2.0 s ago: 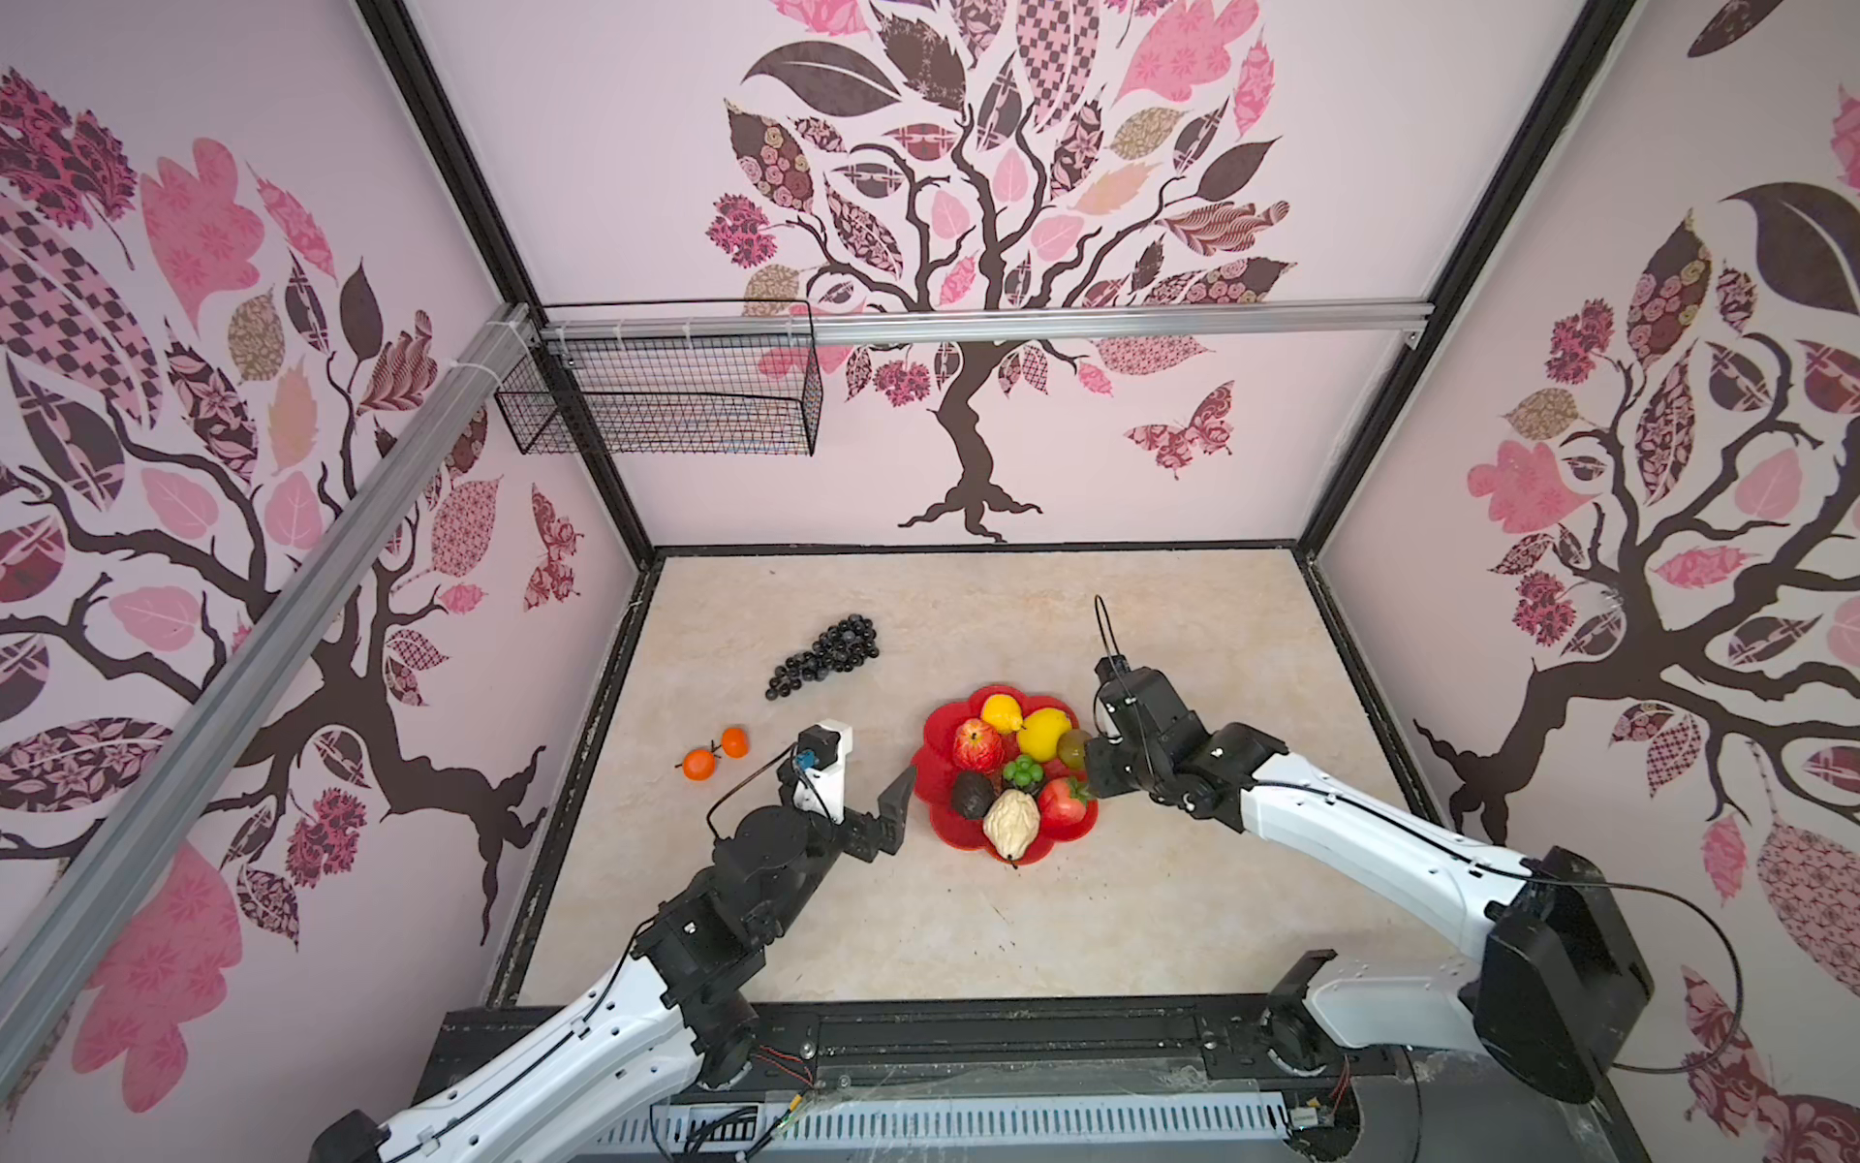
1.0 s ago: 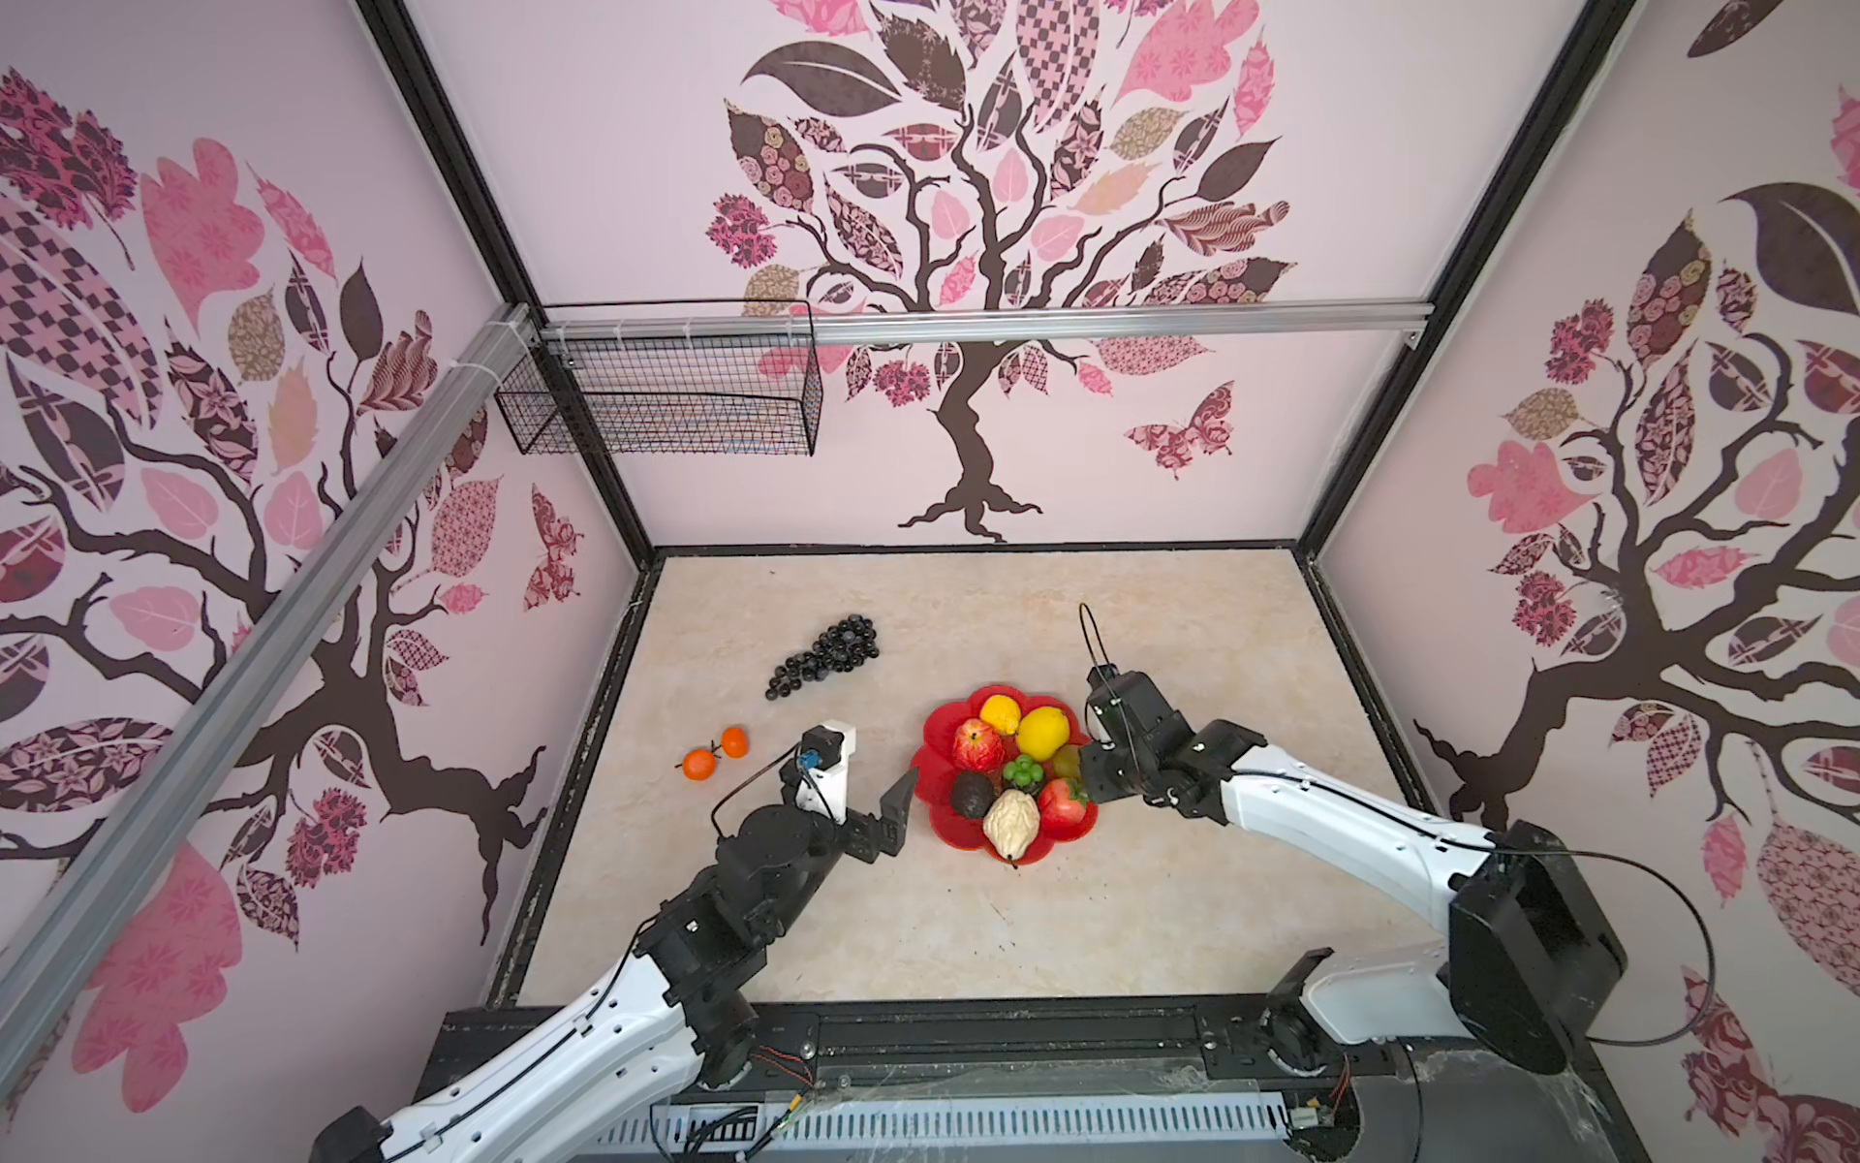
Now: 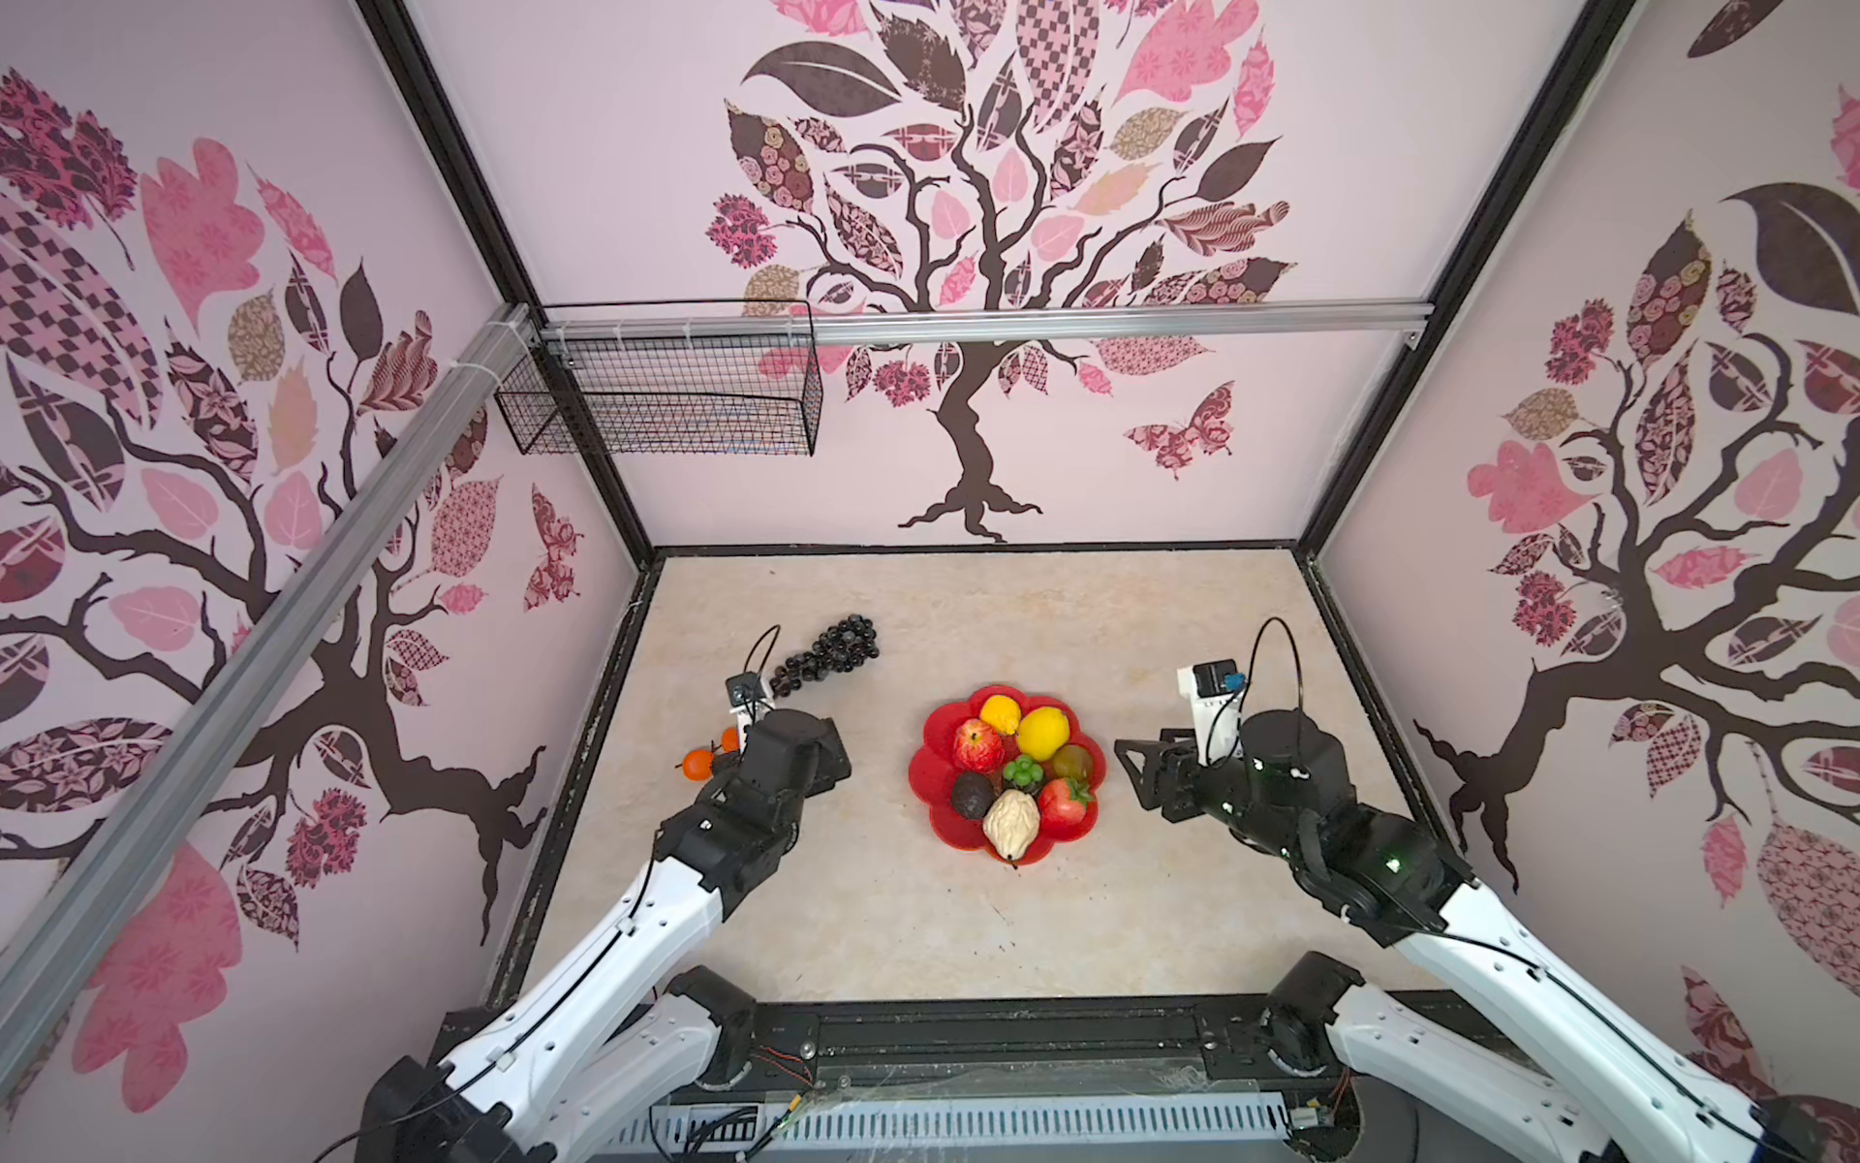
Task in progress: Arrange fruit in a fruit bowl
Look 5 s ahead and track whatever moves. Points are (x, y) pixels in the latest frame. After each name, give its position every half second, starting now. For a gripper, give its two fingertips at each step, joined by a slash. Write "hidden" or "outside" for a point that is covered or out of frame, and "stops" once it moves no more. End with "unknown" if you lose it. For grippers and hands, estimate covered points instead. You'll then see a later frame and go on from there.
pair of small oranges on a stem: (715, 753) (715, 753) (717, 752) (738, 745) (804, 723) (856, 716) (968, 739) (1016, 780) (1035, 803) (1047, 821) (1052, 829)
robot's left gripper: (758, 749)/(828, 726) (648, 796)/(703, 741) (670, 768)/(707, 725) (700, 759)/(726, 728) (774, 735)/(799, 711) (821, 729)/(850, 710) (934, 722)/(968, 731) (999, 754)/(1023, 780) (1024, 775)/(1044, 807) (1034, 790)/(1053, 823) (1037, 794)/(1056, 827)
robot's right gripper: (1115, 744)/(1160, 734) (1114, 765)/(1167, 752) (1111, 777)/(1164, 763) (1105, 778)/(1160, 764) (1099, 782)/(1154, 768) (1097, 783)/(1153, 769) (1080, 785)/(1134, 772) (1064, 780)/(1107, 770) (1055, 780)/(1082, 774) (1037, 769)/(1056, 767) (1033, 771)/(1046, 770)

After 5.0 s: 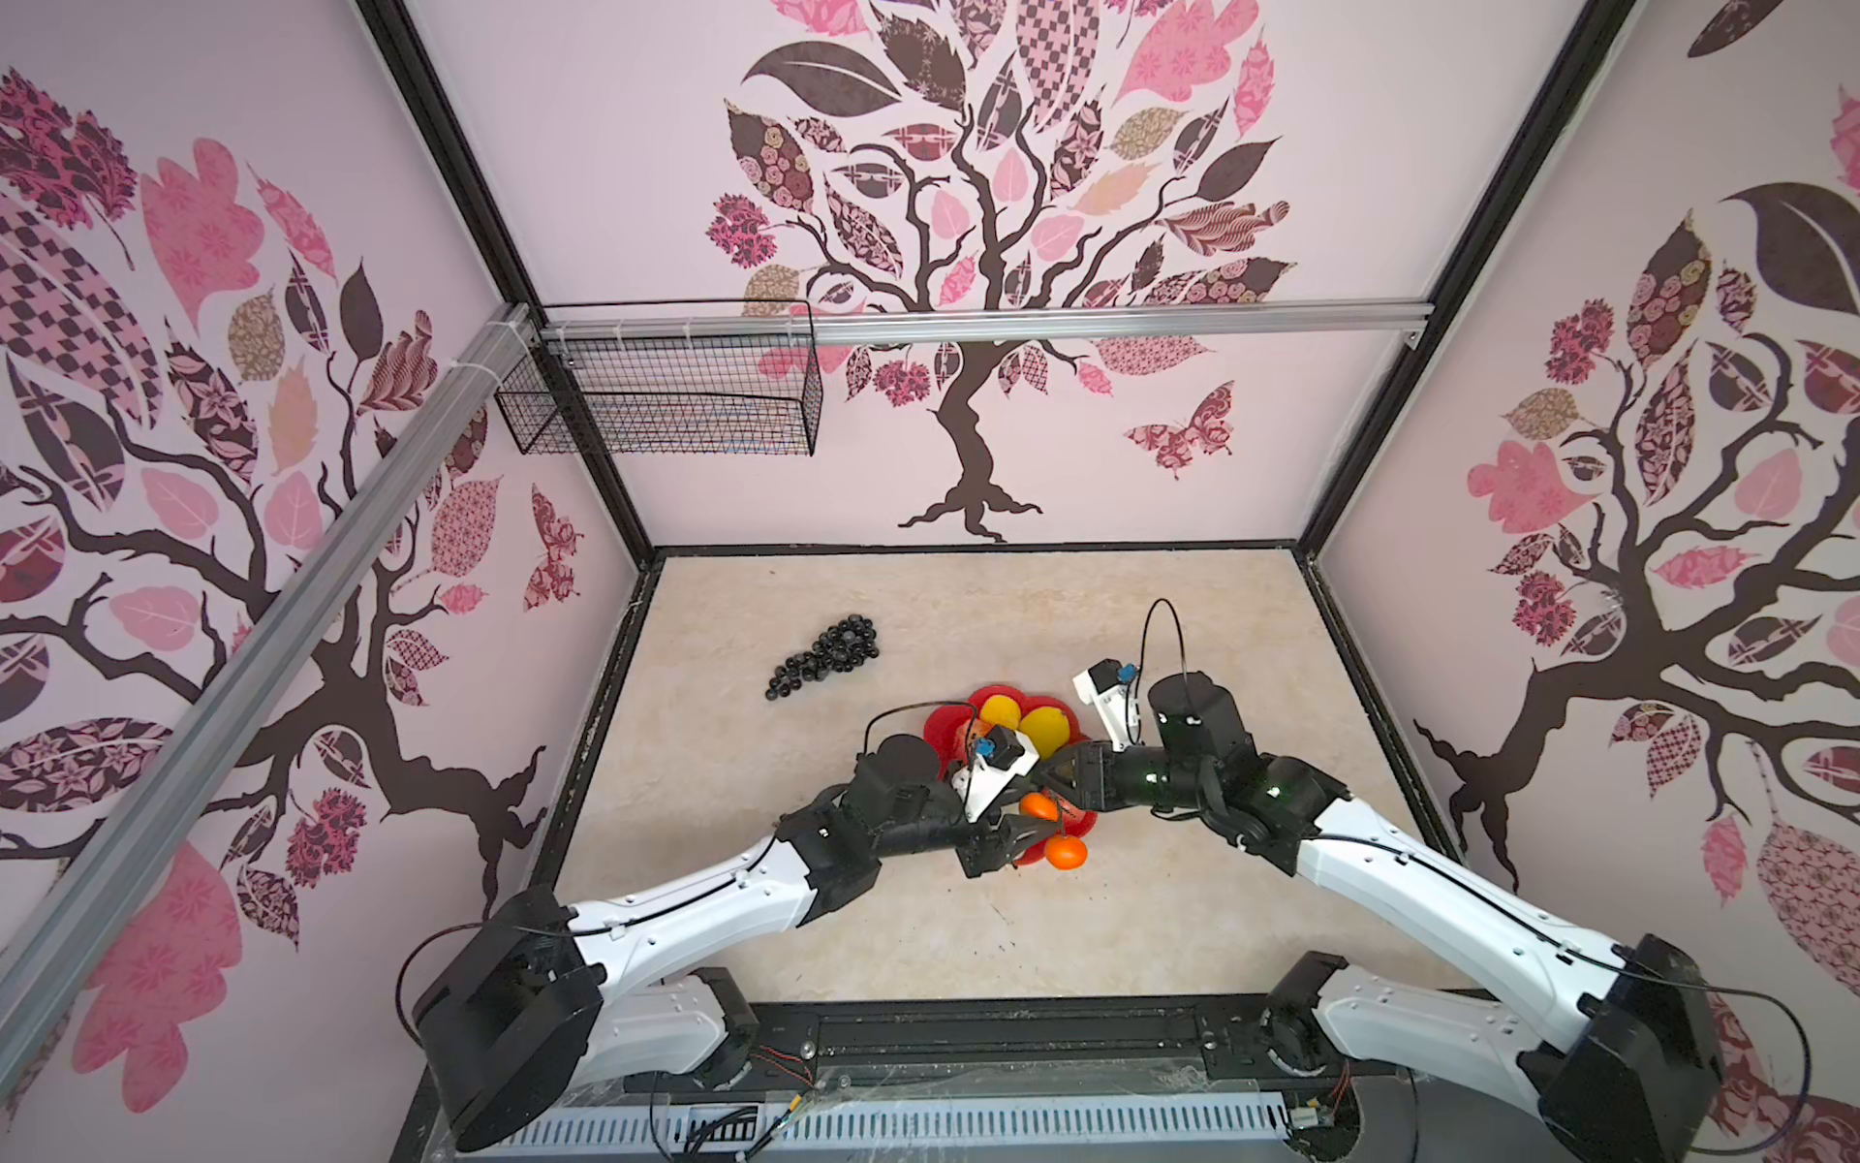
pair of small oranges on a stem: (1052, 829) (1052, 829) (1064, 814) (1056, 795) (1032, 776) stops
robot's left gripper: (1037, 794)/(1056, 827) (1038, 793)/(1057, 829) (998, 751)/(1045, 803) (819, 735)/(890, 743) (803, 745)/(874, 751) (798, 742)/(871, 747) (797, 742)/(870, 747) (794, 743)/(867, 747) (796, 747)/(869, 751) (750, 696)/(813, 672) (778, 647)/(836, 630)
robot's right gripper: (1033, 771)/(1046, 770) (1035, 775)/(1038, 774) (1051, 762)/(1054, 761) (1043, 757)/(1047, 756) (1004, 725)/(1008, 723) (995, 722)/(999, 720) (988, 736)/(991, 733) (979, 749)/(993, 736) (981, 760)/(1015, 731) (1050, 761)/(1106, 735) (1081, 796)/(1137, 774)

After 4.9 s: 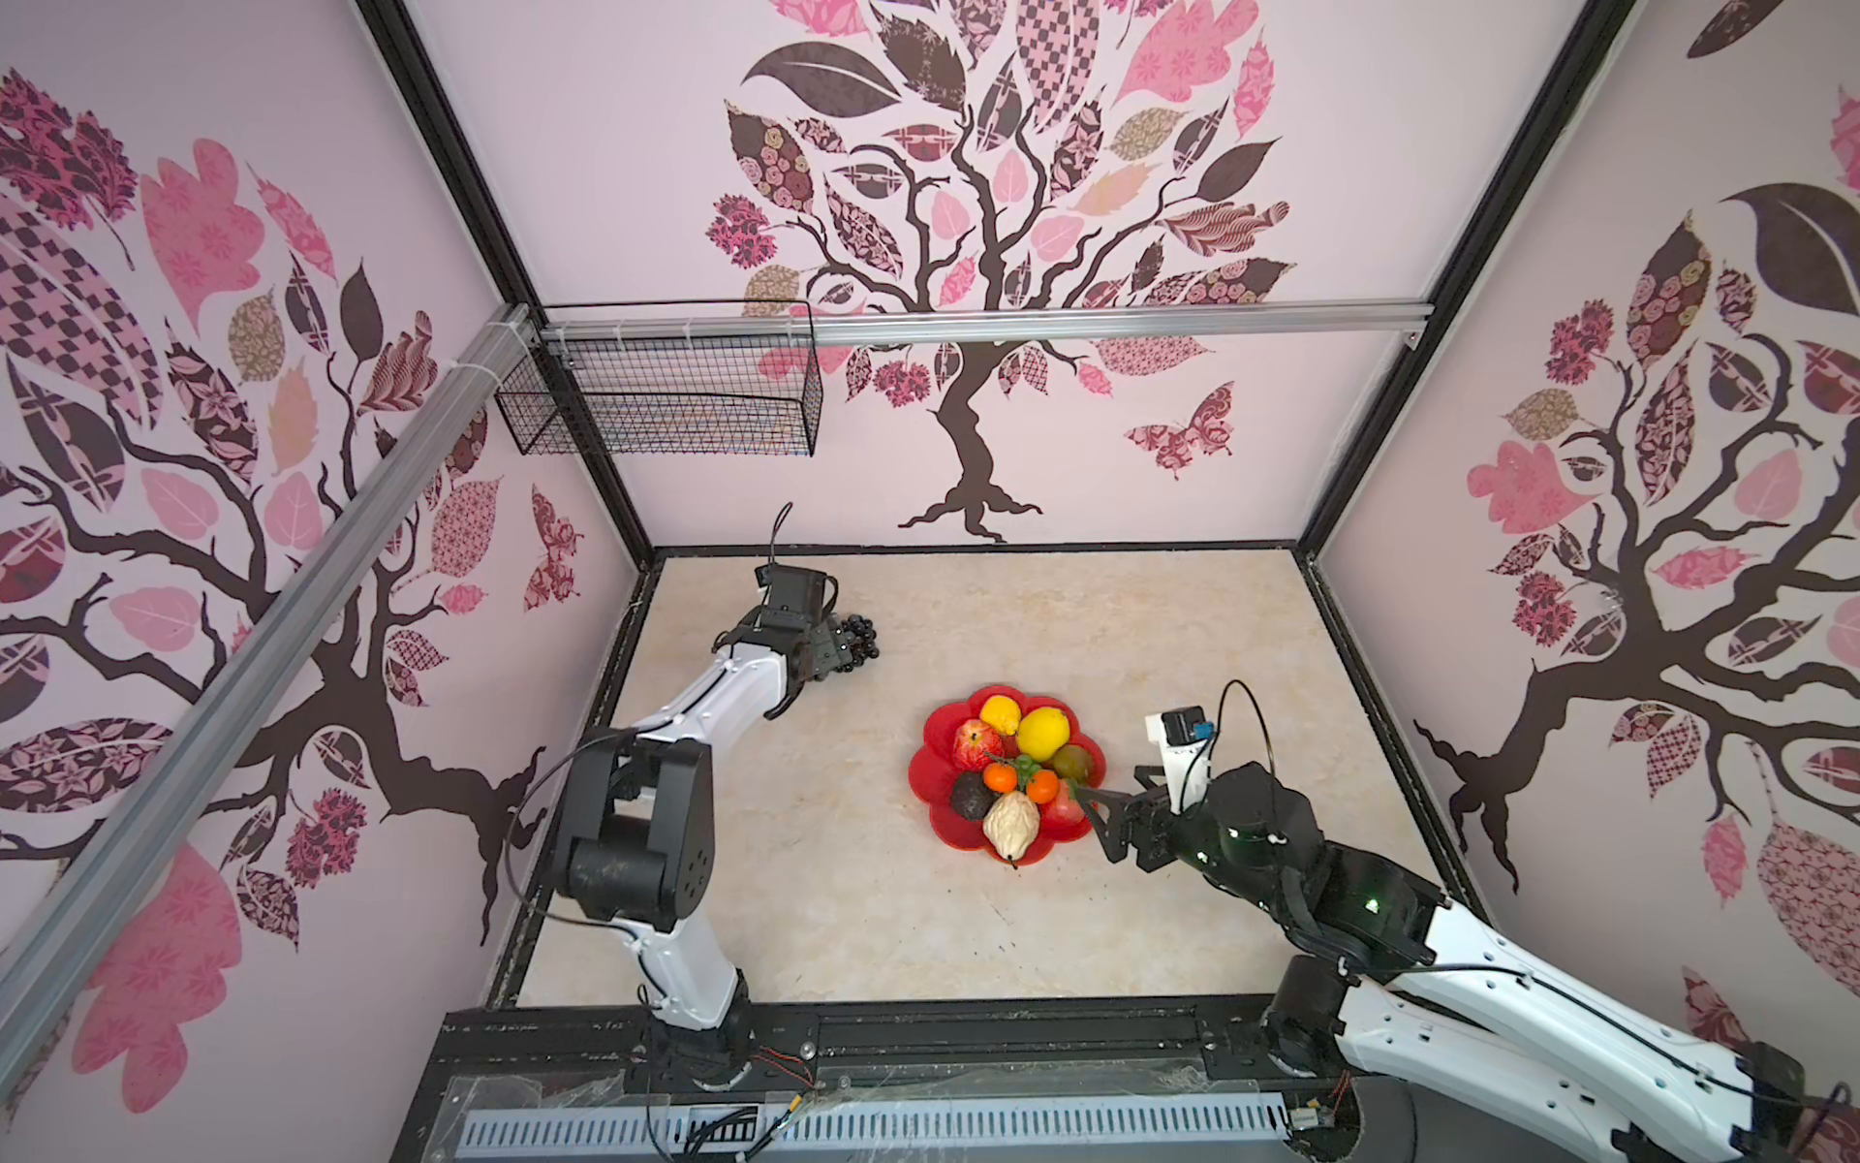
bunch of dark grapes: (825, 654) (825, 654) (827, 656) (828, 659) (828, 660) (832, 658) (840, 663) (841, 677) (836, 690) stops
robot's left gripper: (769, 657)/(828, 637) (810, 615)/(868, 610) (836, 615)/(885, 618) (847, 641)/(886, 647) (852, 658)/(889, 662) (837, 608)/(888, 612) (858, 626)/(899, 629) (869, 653)/(904, 656) (839, 694)/(872, 693) (865, 696)/(893, 696) (867, 699)/(883, 699)
robot's right gripper: (1077, 794)/(1133, 772) (1081, 810)/(1141, 787) (1078, 813)/(1139, 790) (1072, 816)/(1135, 793) (1063, 818)/(1125, 794) stops

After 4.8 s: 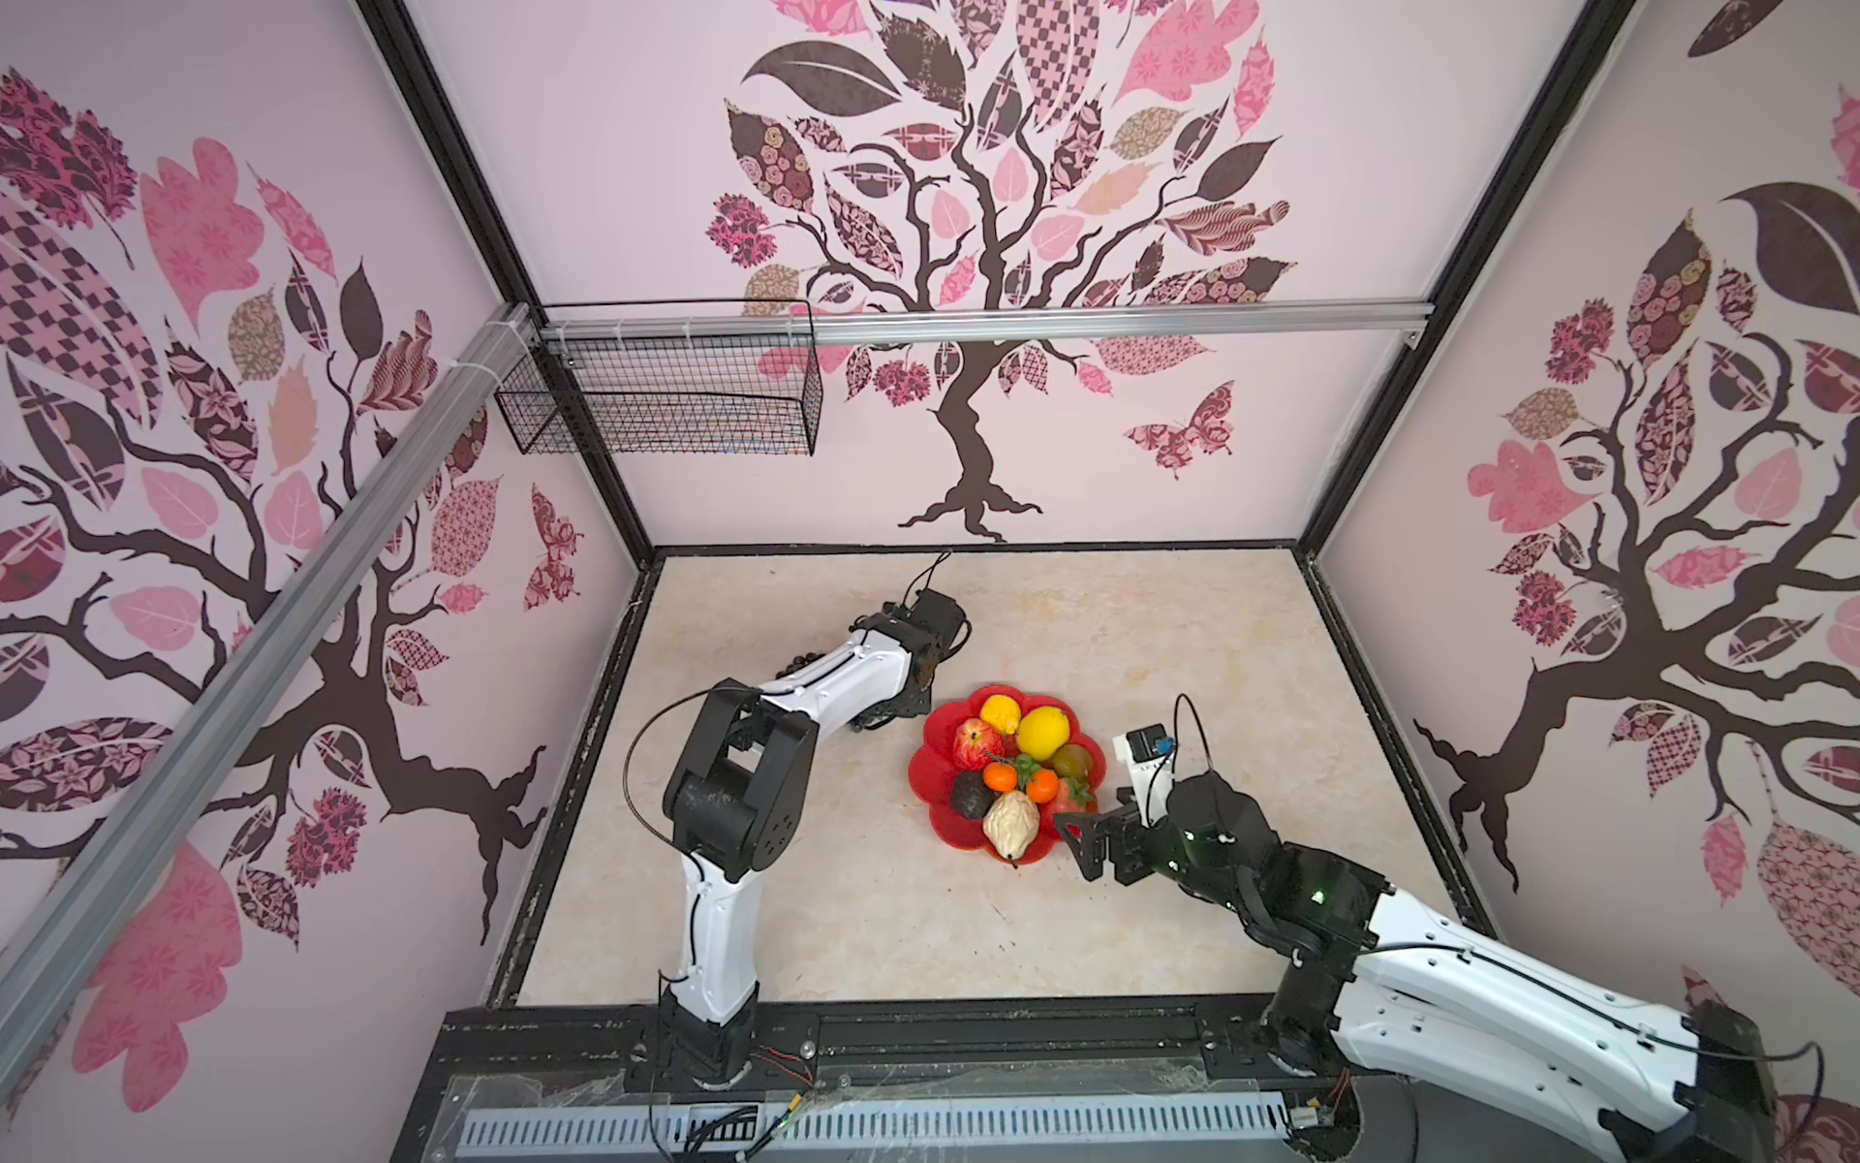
bunch of dark grapes: (846, 695) (851, 695) (854, 695) (853, 695) (851, 695) (853, 697) (863, 704) (879, 721) (895, 738) (907, 753) (916, 768)
robot's left gripper: (867, 697)/(887, 698) (869, 698)/(881, 698) (862, 706)/(876, 707) (858, 702)/(864, 703) (852, 701)/(860, 702) (848, 701)/(849, 701) (860, 687)/(861, 687) (860, 664)/(862, 664) (886, 676)/(887, 677) (905, 710)/(906, 710) (920, 735)/(921, 735)

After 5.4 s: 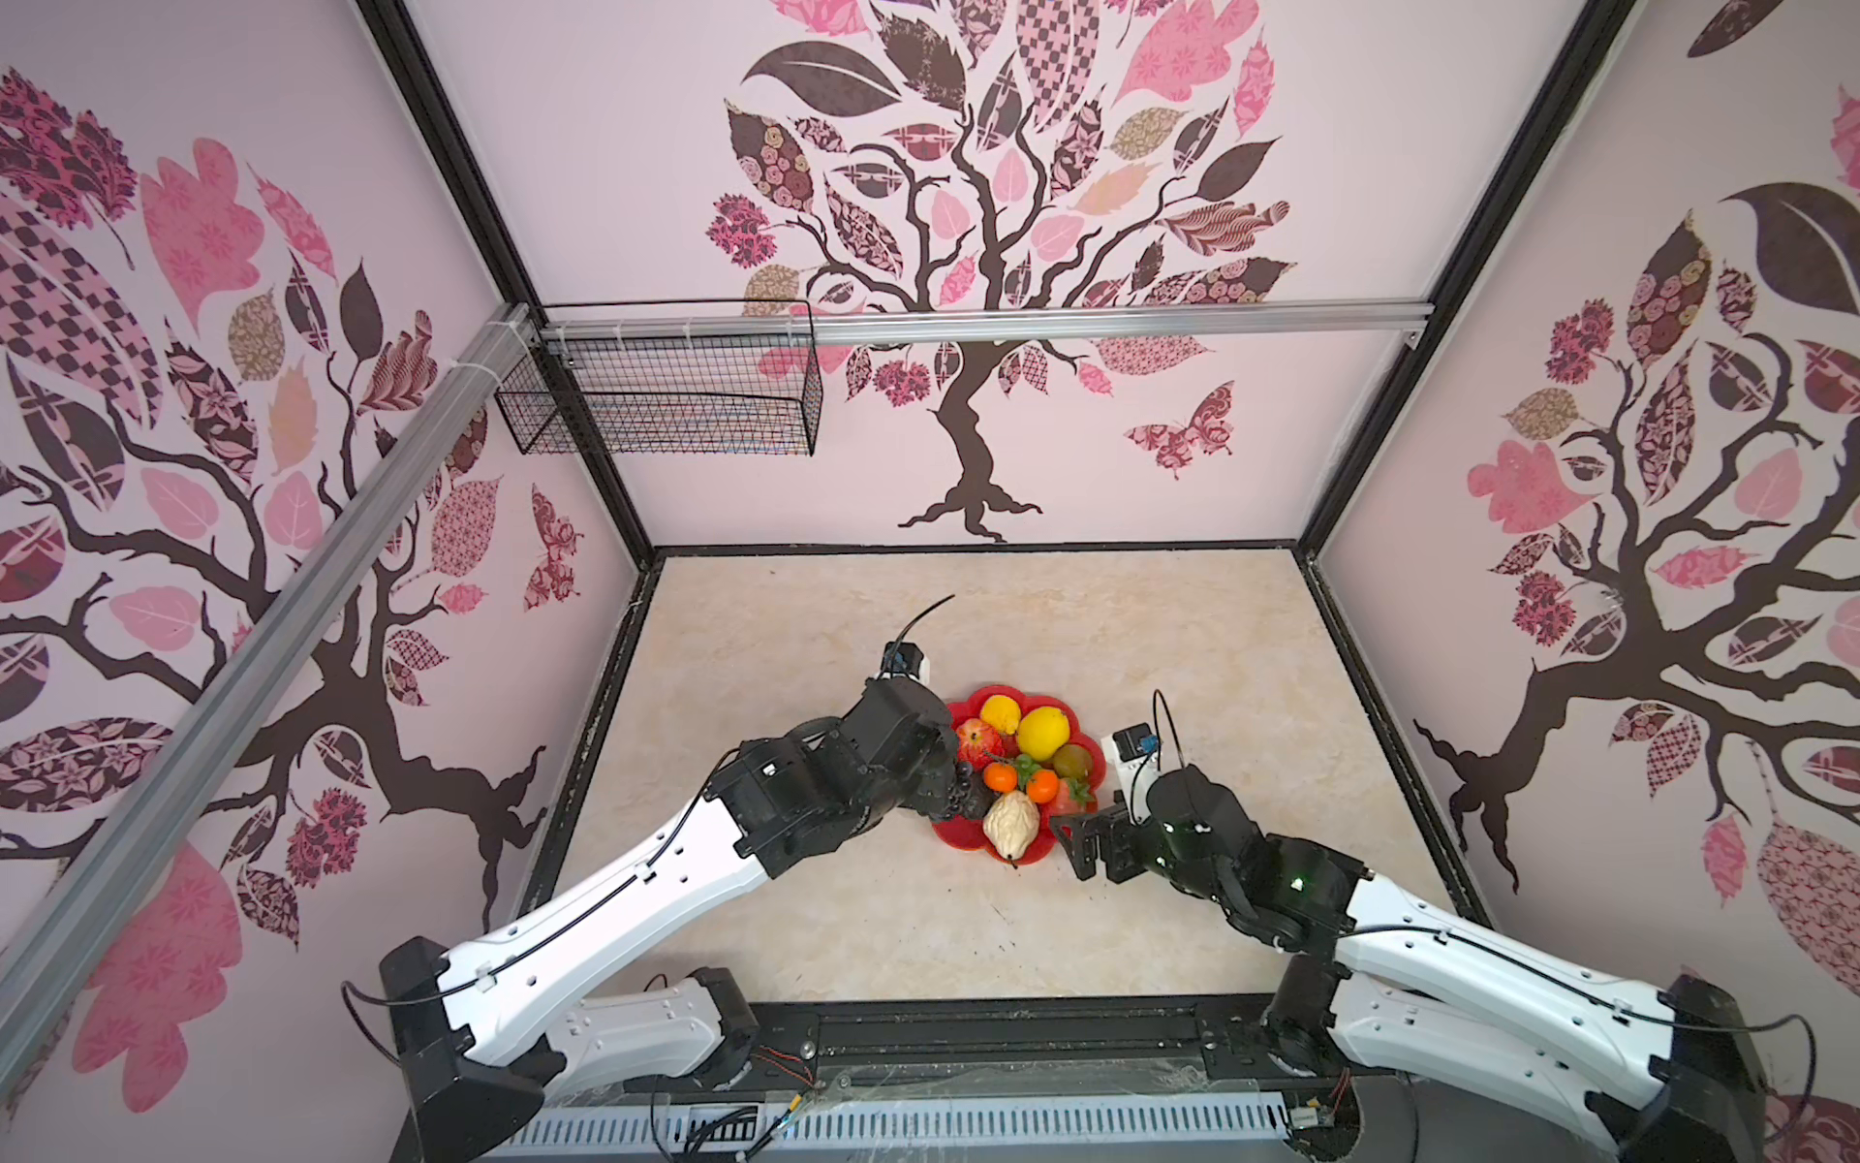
bunch of dark grapes: (924, 779) (933, 782) (930, 782) (932, 777) (940, 776) (944, 772) (943, 764) (946, 757) (947, 748) stops
robot's left gripper: (933, 750)/(934, 750) (940, 760)/(941, 760) (940, 759)/(941, 759) (943, 750)/(945, 750) (953, 745)/(955, 745) (944, 736)/(946, 736) (941, 731)/(943, 731) (947, 738)/(948, 738) (959, 717)/(960, 716) (960, 700)/(961, 700) (967, 689)/(973, 688)

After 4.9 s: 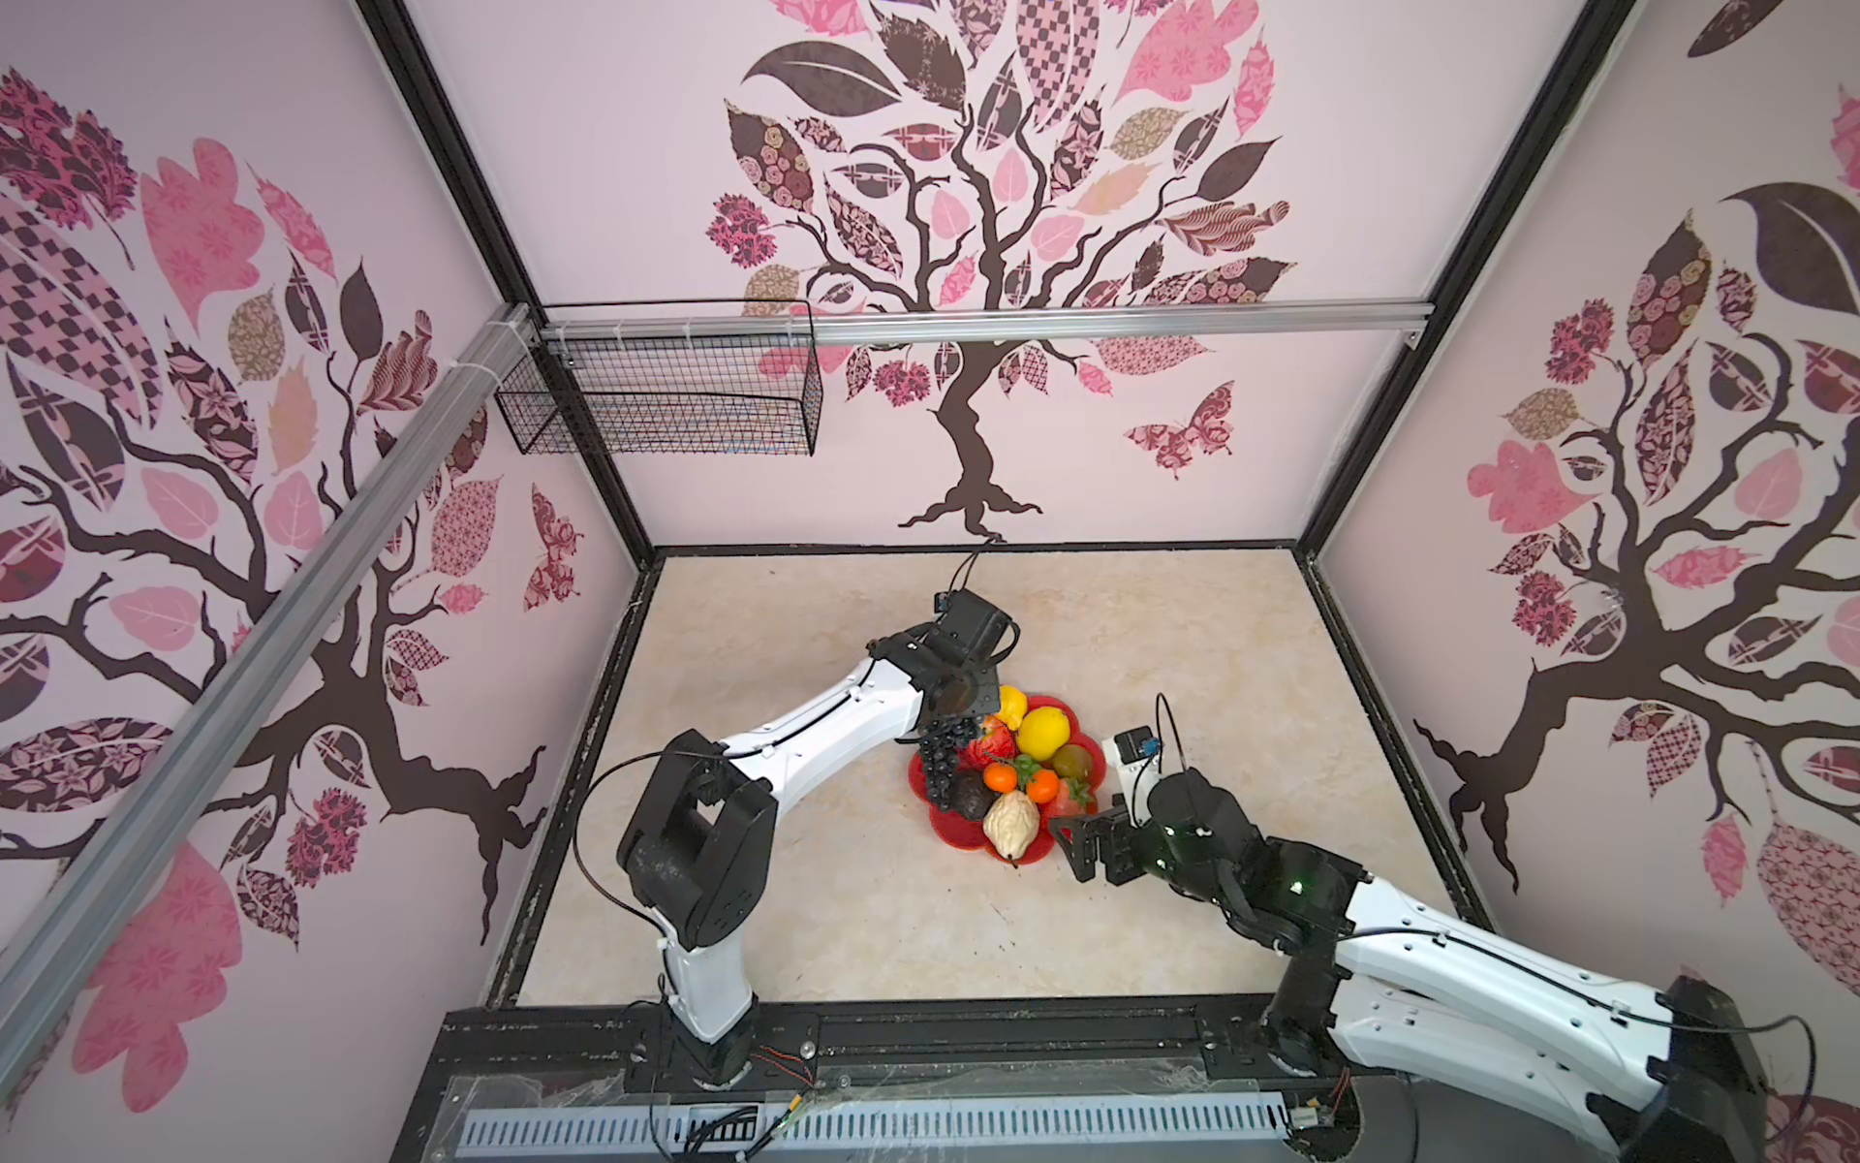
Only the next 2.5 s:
robot's left gripper: (965, 690)/(968, 690) (966, 691)/(981, 690) (959, 671)/(988, 670) (778, 657)/(852, 644) (650, 709)/(722, 675) (681, 710)/(750, 689)
robot's right gripper: (1049, 824)/(1111, 801) (1050, 824)/(1112, 801) (1058, 819)/(1124, 796) (1104, 724)/(1183, 705) (1169, 713)/(1248, 716) (1191, 697)/(1267, 703)

